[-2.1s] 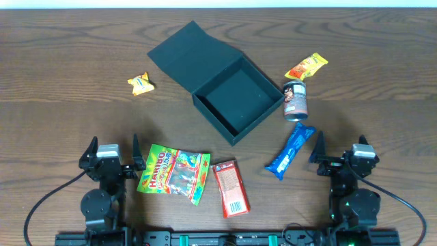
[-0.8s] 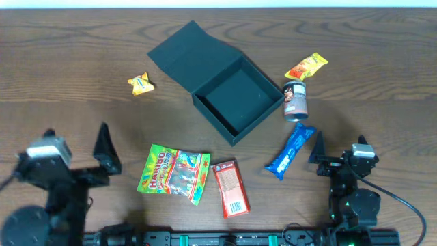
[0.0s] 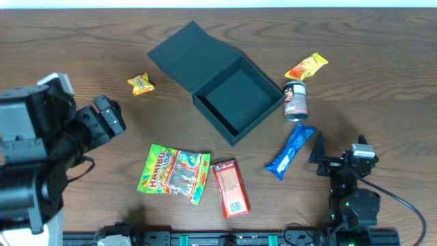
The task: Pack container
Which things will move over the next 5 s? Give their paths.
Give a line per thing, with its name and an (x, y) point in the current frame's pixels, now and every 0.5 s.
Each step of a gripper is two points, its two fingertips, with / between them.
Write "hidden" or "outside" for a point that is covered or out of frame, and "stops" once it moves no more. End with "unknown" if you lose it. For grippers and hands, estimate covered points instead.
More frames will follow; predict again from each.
robot's left gripper: (78, 127)/(116, 107) (126, 192)/(142, 158) (148, 193)/(163, 163) (187, 173)/(219, 163) (220, 192)/(253, 194) (216, 188)/(248, 183) (218, 182)/(250, 176) (217, 184)/(245, 179) (218, 184)/(244, 179) (213, 186)/(241, 179) (216, 186)/(239, 179)

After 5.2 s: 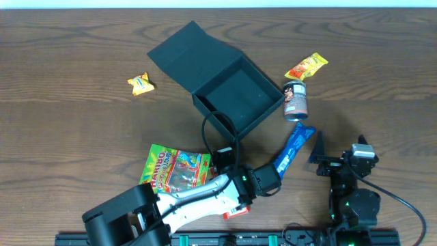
red snack carton: (230, 190) (229, 188) (254, 168) (235, 103) (226, 105) (218, 108) stops
robot's left gripper: (218, 185)/(237, 180) (223, 183)/(235, 181) (246, 163)/(261, 161) (225, 94)/(236, 87) (221, 107)/(232, 99) (205, 105)/(218, 97) (199, 105)/(216, 95) (198, 109)/(216, 98) (212, 102)/(213, 102) (210, 111)/(211, 110) (211, 110)/(211, 110)

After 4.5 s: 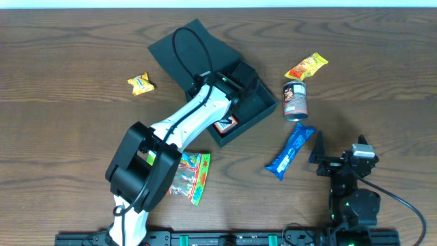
dark green box with open lid: (213, 82) (213, 82) (213, 82) (213, 82) (213, 82) (213, 82) (213, 82) (215, 82) (227, 76) (238, 77) (243, 81)
red snack carton: (216, 110) (216, 110) (216, 110) (216, 110) (216, 110) (216, 110) (216, 110) (216, 110) (216, 102) (220, 101) (224, 106)
robot's left gripper: (210, 111)/(211, 110) (211, 110)/(211, 110) (185, 108)/(186, 107) (139, 115)/(180, 114) (122, 118)/(165, 117) stops
robot's right gripper: (321, 132)/(359, 136) (321, 132)/(359, 136) (321, 132)/(359, 136) (321, 132)/(359, 136) (325, 124)/(366, 126) (271, 91)/(304, 79) (251, 86)/(275, 64) (261, 89)/(261, 89) (265, 98)/(265, 98) (274, 108)/(274, 108) (272, 114)/(277, 114)

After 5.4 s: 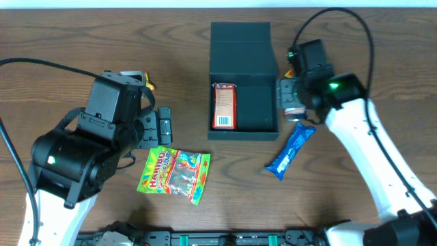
small chips can: (295, 100) (295, 100) (295, 100) (295, 100) (296, 101) (300, 98) (290, 86) (255, 88) (249, 100) (244, 111) (246, 111)
robot's right gripper: (285, 91)/(311, 89) (287, 95)/(317, 93) (282, 94)/(311, 91) (280, 99)/(307, 96) (283, 99)/(303, 98) (291, 93)/(311, 92) (277, 80)/(298, 81) (244, 84)/(264, 85) (235, 100)/(254, 101) (230, 105)/(253, 105) (232, 109)/(258, 110)

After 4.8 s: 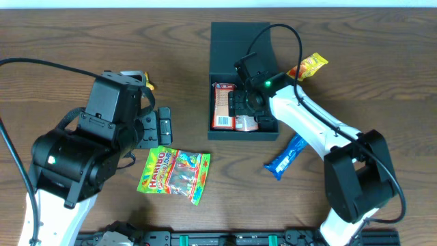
blue cookie pack: (292, 152) (292, 152) (292, 152) (292, 152) (292, 152) (292, 152) (293, 153) (295, 155) (299, 124) (279, 101) (266, 110)
robot's right gripper: (232, 108)/(256, 108) (233, 110)/(258, 111) (256, 114)/(276, 113) (290, 146)/(306, 156) (293, 148)/(307, 159) (286, 143)/(301, 154) (289, 149)/(298, 157) (292, 150)/(298, 154) (296, 119)/(304, 122) (275, 99)/(283, 100) (262, 108)/(270, 107)

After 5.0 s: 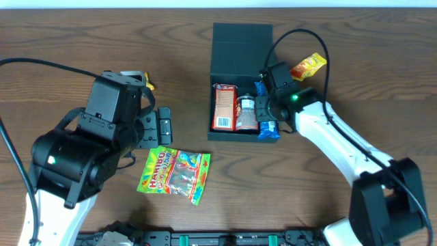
robot's left gripper: (122, 118)/(165, 117) (122, 118)/(165, 117) (122, 118)/(165, 117) (122, 118)/(165, 117) (122, 118)/(165, 117) (122, 118)/(165, 117) (122, 118)/(165, 117) (123, 114)/(166, 113) (124, 115)/(166, 115) (134, 95)/(168, 78) (122, 95)/(147, 77)
robot's right gripper: (262, 108)/(269, 108) (266, 107)/(274, 107) (264, 104)/(279, 104) (275, 108)/(275, 108) (274, 122)/(274, 122) (285, 77)/(296, 76) (298, 67)/(333, 54) (320, 64)/(360, 62) (335, 67)/(375, 69) stops

